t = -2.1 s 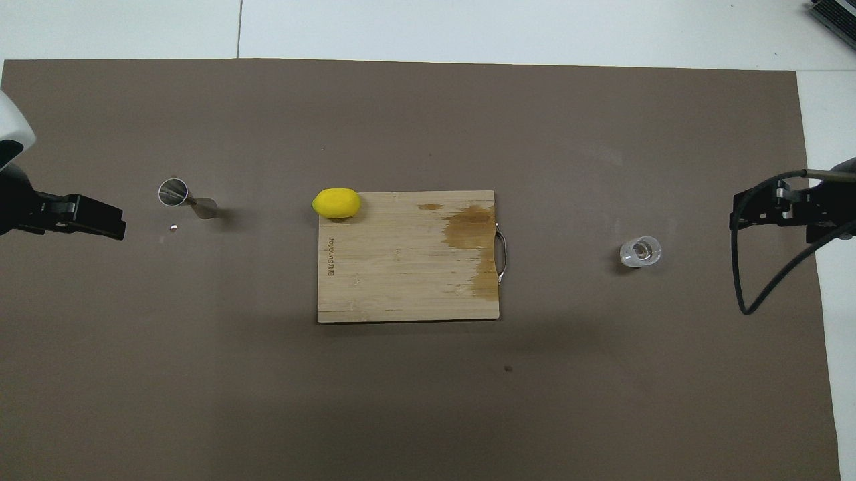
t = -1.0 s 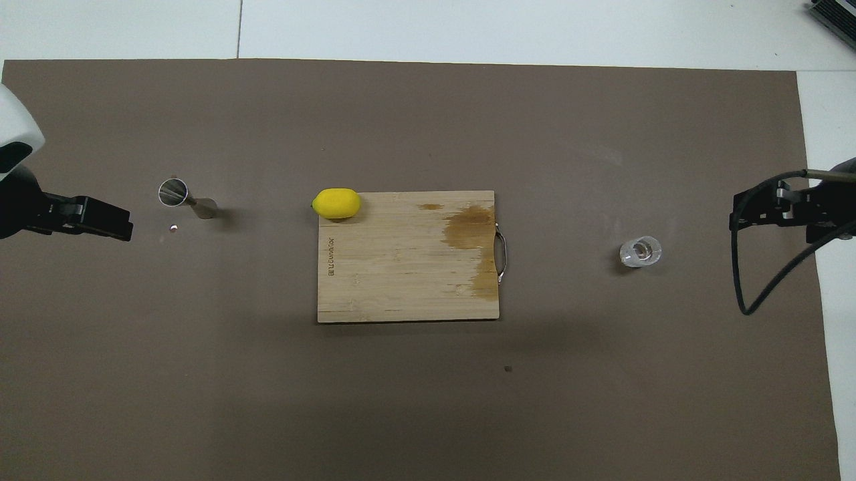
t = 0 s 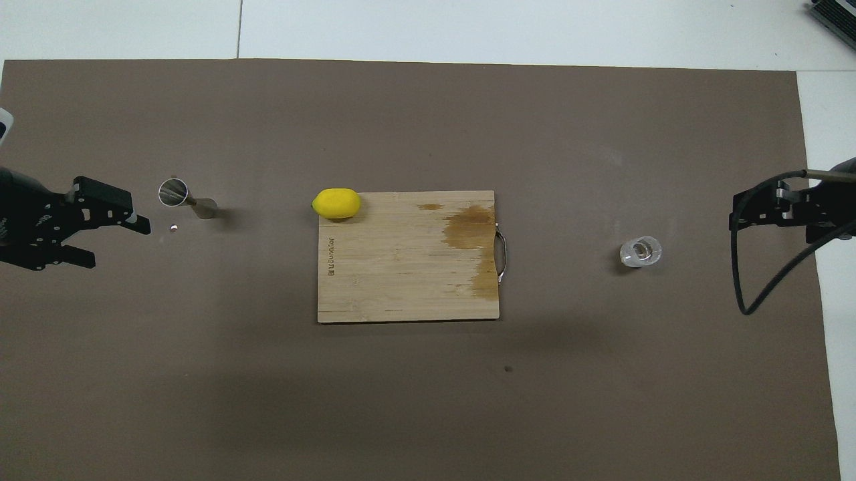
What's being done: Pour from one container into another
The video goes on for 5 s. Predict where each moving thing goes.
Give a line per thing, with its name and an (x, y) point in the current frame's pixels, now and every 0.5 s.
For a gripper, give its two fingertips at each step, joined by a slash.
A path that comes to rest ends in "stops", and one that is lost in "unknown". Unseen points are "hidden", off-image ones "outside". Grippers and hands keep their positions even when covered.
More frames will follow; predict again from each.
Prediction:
metal jigger: (186, 199) (186, 199) (186, 199) (186, 199) (186, 199) (186, 199) (186, 199) (186, 198) (212, 190) (295, 183) (406, 198)
robot's left gripper: (143, 227)/(90, 258) (159, 182)/(151, 243) (148, 170)/(168, 221) (152, 181)/(174, 222) (155, 175)/(180, 213) (161, 177)/(181, 207) (163, 180)/(181, 206) (166, 182)/(181, 201) (180, 174)/(193, 194) (277, 160)/(288, 183) (397, 173)/(409, 198)

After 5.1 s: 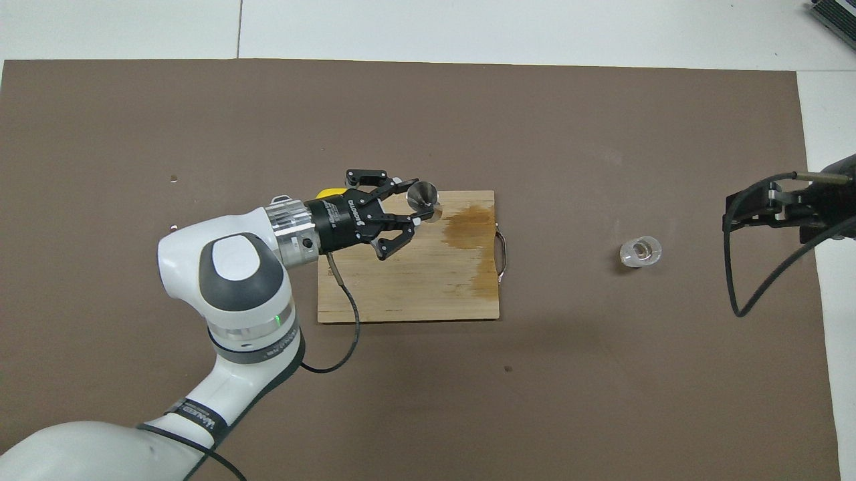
metal jigger: (425, 200) (464, 214) stops
robot's left gripper: (414, 181)/(427, 206) (459, 201)/(474, 224) (460, 193)/(475, 216) (459, 195)/(474, 217) (449, 186)/(476, 228) (436, 157)/(461, 209) (337, 112)/(354, 168) (272, 110)/(262, 167) (220, 150)/(174, 185) (187, 202)/(123, 206) (142, 237)/(70, 240)
robot's right gripper: (801, 234)/(729, 223) (801, 234)/(728, 223) (801, 234)/(728, 223) (801, 234)/(728, 223) (801, 234)/(728, 223) (802, 234)/(728, 223) (803, 234)/(728, 223) (790, 231)/(722, 210) (737, 247)/(690, 202) (712, 267)/(682, 216) (693, 276)/(675, 227)

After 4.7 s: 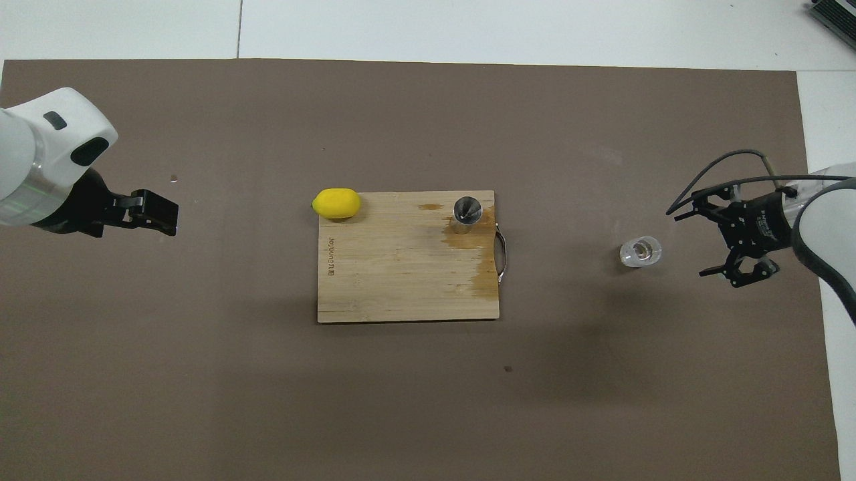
small clear glass: (641, 253) (641, 253) (641, 253) (641, 253) (641, 253) (641, 253) (640, 250) (637, 248) (612, 235) (583, 216) (558, 197)
robot's left gripper: (169, 228)/(99, 230) (127, 230)/(53, 235) (130, 230)/(56, 233) (123, 236)/(47, 239) stops
robot's right gripper: (700, 270)/(677, 220) (689, 275)/(676, 226) (678, 277)/(665, 232) (664, 274)/(654, 230) (658, 273)/(648, 228) (643, 269)/(634, 225) (639, 267)/(632, 230) (633, 259)/(628, 236) (611, 251)/(607, 227) (578, 231)/(576, 206) (556, 215)/(556, 189)

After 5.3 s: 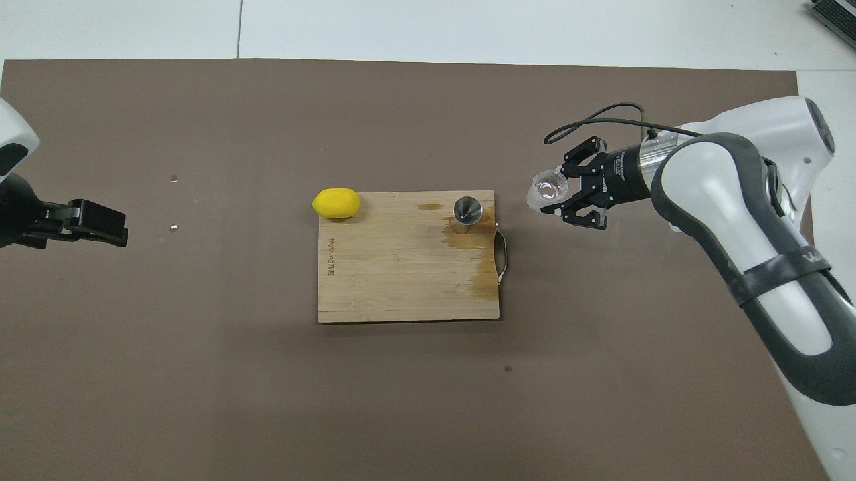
small clear glass: (547, 190) (536, 179) (514, 180) (497, 190) (492, 198) (491, 203) stops
robot's right gripper: (544, 209)/(544, 182) (532, 198)/(533, 170) (509, 202)/(509, 174) (502, 209)/(500, 181) (508, 210)/(503, 183) (509, 213)/(500, 186) stops

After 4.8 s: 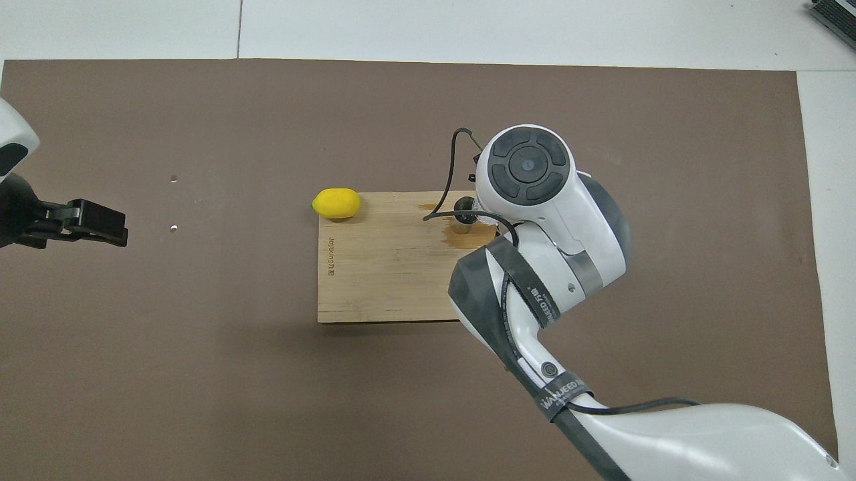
small clear glass: (490, 211) (495, 204) (523, 190) (568, 197) (592, 213) (603, 229) (612, 243) stops
robot's right gripper: (510, 210)/(495, 186) (513, 208)/(501, 183) (530, 202)/(524, 175) (571, 210)/(568, 184) (595, 234)/(592, 209) (603, 249)/(600, 225) (608, 257)/(605, 233) (610, 260)/(605, 228) (617, 256)/(611, 220) (651, 255)/(636, 208) (663, 249)/(621, 220)

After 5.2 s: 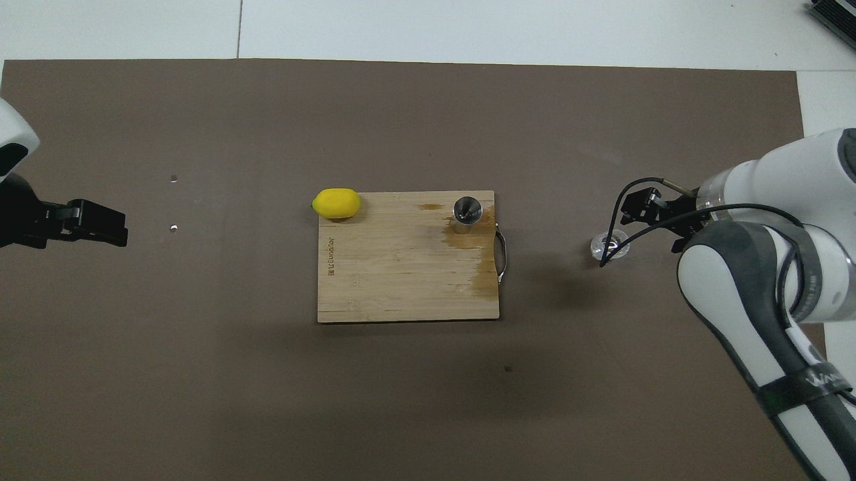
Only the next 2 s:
robot's right gripper: (671, 245)/(625, 219) (735, 227)/(676, 202) (804, 222)/(732, 204) (795, 239)/(722, 226) (789, 254)/(717, 241)

